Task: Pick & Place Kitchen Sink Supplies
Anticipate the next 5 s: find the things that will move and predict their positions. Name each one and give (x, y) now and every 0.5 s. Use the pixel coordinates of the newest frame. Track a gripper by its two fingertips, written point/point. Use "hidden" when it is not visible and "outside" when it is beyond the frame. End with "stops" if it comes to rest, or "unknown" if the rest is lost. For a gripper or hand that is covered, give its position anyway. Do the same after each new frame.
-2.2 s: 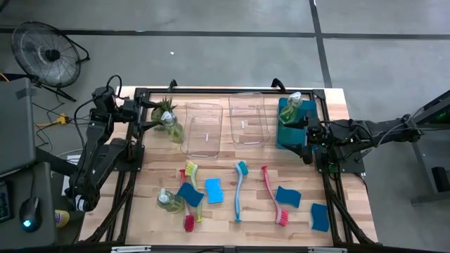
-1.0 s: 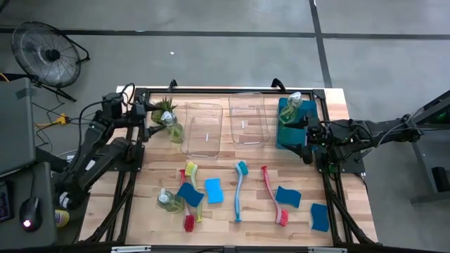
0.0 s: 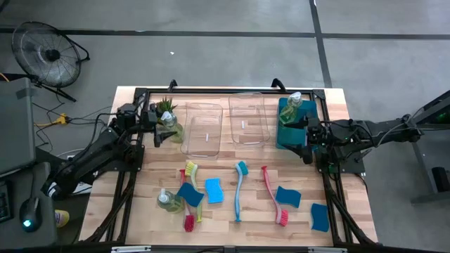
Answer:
green soap bottle: (173, 129) (173, 129) (173, 129) (173, 129) (173, 126) (169, 119) (167, 112) (175, 107) (188, 103) (196, 108) (215, 111)
robot's left gripper: (175, 116)/(177, 132) (179, 118)/(181, 135) (178, 118)/(181, 132) (179, 120)/(180, 130) (178, 117)/(180, 126) (174, 109)/(176, 118) (169, 99)/(172, 108) (180, 91)/(182, 100) (192, 91)/(194, 101) (202, 96)/(203, 106) (222, 100)/(222, 112)
robot's right gripper: (281, 144)/(283, 126) (281, 144)/(283, 126) (281, 144)/(283, 126) (281, 144)/(283, 126) (281, 144)/(283, 126) (281, 144)/(283, 126) (281, 144)/(283, 126) (281, 141)/(284, 122) (280, 140)/(283, 119) (264, 141)/(269, 121) (249, 136)/(255, 117)

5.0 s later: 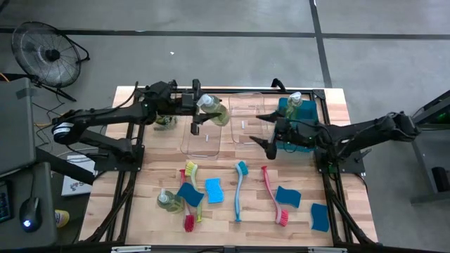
green soap bottle: (215, 111) (218, 112) (221, 113) (221, 114) (221, 115) (221, 115) (221, 115) (221, 115) (221, 114) (223, 112) (234, 102)
robot's left gripper: (222, 100)/(222, 112) (227, 103)/(227, 114) (227, 103)/(227, 114) (227, 105)/(226, 116) (227, 105)/(226, 116) (227, 105)/(227, 116) (227, 106)/(226, 117) (227, 106)/(226, 117) (227, 103)/(226, 119) (225, 101)/(224, 118) (220, 103)/(218, 121)
robot's right gripper: (249, 136)/(255, 117) (241, 134)/(243, 115) (237, 134)/(238, 116) (237, 136)/(238, 117) (237, 135)/(238, 116) (226, 130)/(231, 111) (211, 125)/(218, 106) (213, 120)/(218, 107) (215, 118)/(221, 107) (222, 114)/(228, 103) (234, 107)/(241, 96)

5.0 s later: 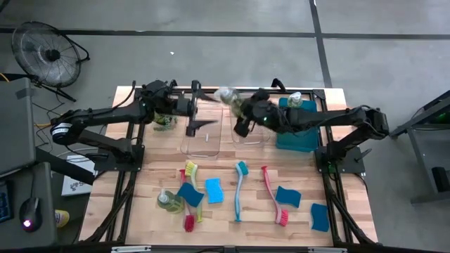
green soap bottle: (234, 102) (274, 93) (284, 103) (295, 113) (296, 118) (291, 120) (288, 121) (287, 122) (285, 123) (285, 125) (289, 129)
robot's right gripper: (234, 107)/(241, 96) (263, 99)/(273, 91) (279, 111)/(288, 105) (284, 121)/(294, 117) (285, 123)/(295, 119) (280, 124)/(291, 121) (278, 125)/(289, 122) (276, 126)/(287, 123) (274, 127)/(287, 124) (276, 125)/(290, 120) (281, 121)/(294, 116)

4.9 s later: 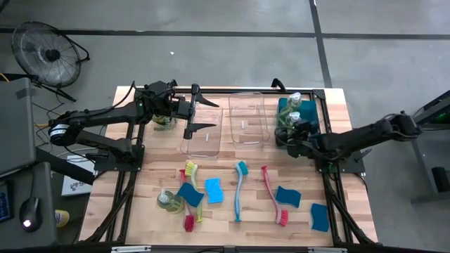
green soap bottle: (288, 129) (290, 129) (290, 129) (292, 127) (297, 124) (304, 120) (309, 116) stops
robot's right gripper: (280, 122)/(294, 117) (282, 119)/(295, 114) (284, 118)/(294, 115) (287, 116)/(296, 113) (294, 115)/(303, 112) (302, 109)/(312, 107) (309, 101)/(320, 101) (310, 101)/(321, 102) (308, 101)/(319, 101) (306, 101)/(320, 101) (307, 97)/(321, 97)

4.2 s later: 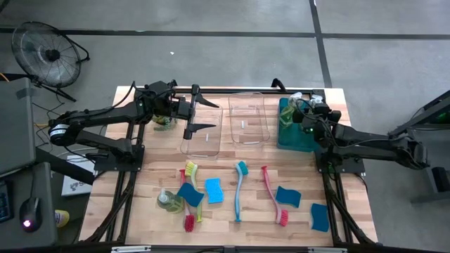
robot's left gripper: (219, 108)/(216, 125) (219, 108)/(216, 125) (219, 108)/(216, 125) (219, 108)/(216, 125) (219, 108)/(216, 125) (214, 109)/(211, 126) (198, 125)/(193, 142) (179, 146)/(173, 161) (163, 169)/(155, 183) (162, 187)/(153, 201) (167, 191)/(159, 206)
robot's right gripper: (307, 101)/(319, 101) (306, 101)/(320, 101) (308, 93)/(323, 93) (312, 84)/(328, 82) (303, 83)/(318, 78) (292, 96)/(303, 85) (285, 108)/(295, 96) (283, 116)/(291, 103) (282, 124)/(288, 110) (277, 130)/(283, 115) (276, 133)/(281, 119)

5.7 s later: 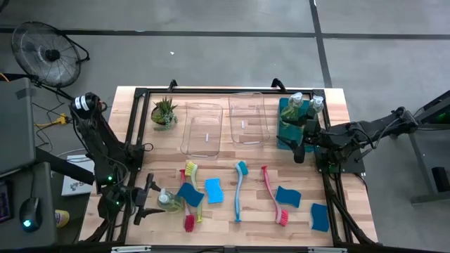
green soap bottle: (170, 202) (171, 203) (173, 204) (174, 205) (174, 205) (174, 205) (175, 203) (176, 202) (178, 199) (197, 183) (212, 165)
robot's left gripper: (170, 196)/(165, 211) (170, 196)/(167, 212) (174, 195)/(171, 212) (180, 196)/(175, 213) (180, 197)/(174, 218) (180, 196)/(175, 215) (180, 198)/(176, 213) (180, 197)/(177, 213) (179, 191)/(179, 208) (202, 175)/(202, 192) (221, 152)/(219, 169)
robot's right gripper: (277, 136)/(281, 121) (277, 136)/(281, 121) (277, 136)/(281, 121) (277, 137)/(281, 121) (277, 137)/(281, 121) (277, 136)/(282, 121) (277, 136)/(282, 121) (277, 136)/(282, 121) (277, 136)/(282, 121) (276, 138)/(281, 122) (271, 144)/(275, 128)

